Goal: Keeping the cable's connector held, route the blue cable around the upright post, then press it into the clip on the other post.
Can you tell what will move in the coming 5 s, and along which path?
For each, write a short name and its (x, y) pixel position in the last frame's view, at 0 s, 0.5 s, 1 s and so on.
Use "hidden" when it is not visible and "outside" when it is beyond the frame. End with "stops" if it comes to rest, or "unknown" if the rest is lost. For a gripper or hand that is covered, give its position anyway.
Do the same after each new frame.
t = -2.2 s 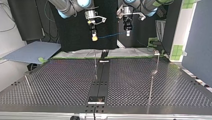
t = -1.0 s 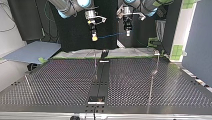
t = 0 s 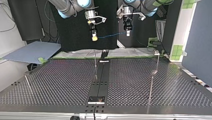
blue cable: (124, 33) (124, 33) (124, 33) (124, 33) (124, 33) (124, 33) (124, 32) (125, 31) (125, 30) (125, 31) (126, 37)
robot's left gripper: (128, 35) (128, 35) (128, 35) (128, 35) (128, 35) (128, 35) (128, 35) (128, 32) (128, 31) (129, 32) (133, 36)
robot's right gripper: (94, 38) (94, 38) (94, 38) (94, 38) (94, 38) (94, 38) (94, 38) (96, 37) (94, 34) (93, 36) (95, 44)

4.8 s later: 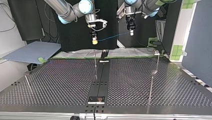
blue cable: (125, 33) (127, 42) (128, 47) (130, 52) (134, 59) (139, 66) (145, 73) (151, 79) (152, 85) (151, 88) (150, 87)
robot's left gripper: (131, 34) (135, 42) (140, 49) (143, 57) (152, 65) (167, 74) (168, 79) (176, 91) (178, 95) (174, 95) (169, 93)
robot's right gripper: (95, 41) (97, 48) (95, 52) (97, 54) (102, 60) (106, 65) (110, 72) (117, 77) (121, 82) (121, 92) (121, 90)

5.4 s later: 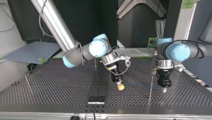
blue cable: (150, 87) (146, 88) (145, 86) (143, 85) (143, 84) (142, 84) (141, 84) (140, 83) (140, 83) stops
robot's left gripper: (165, 91) (162, 90) (161, 87) (156, 85) stops
robot's right gripper: (121, 85) (118, 78) (116, 73) (114, 65) (112, 58) (109, 52) (104, 45) (100, 42) (96, 40) (92, 39) (91, 37)

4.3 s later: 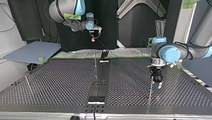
robot's right gripper: (93, 39) (91, 38) (90, 37) (89, 39) (88, 40) (87, 38) (86, 37) (85, 44) (81, 47) (79, 49) (83, 48)

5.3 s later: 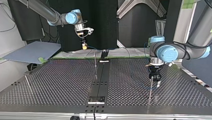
robot's left gripper: (155, 84) (153, 81) (153, 79) (155, 74) (157, 72) (156, 69) (153, 65) (155, 66) (151, 64) (153, 62) (157, 63)

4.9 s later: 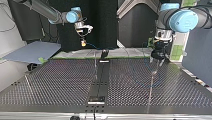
robot's left gripper: (156, 63) (159, 65) (161, 71) (158, 70) (158, 70) (161, 70) (164, 68) (156, 69) (150, 70) (140, 72) (130, 70)

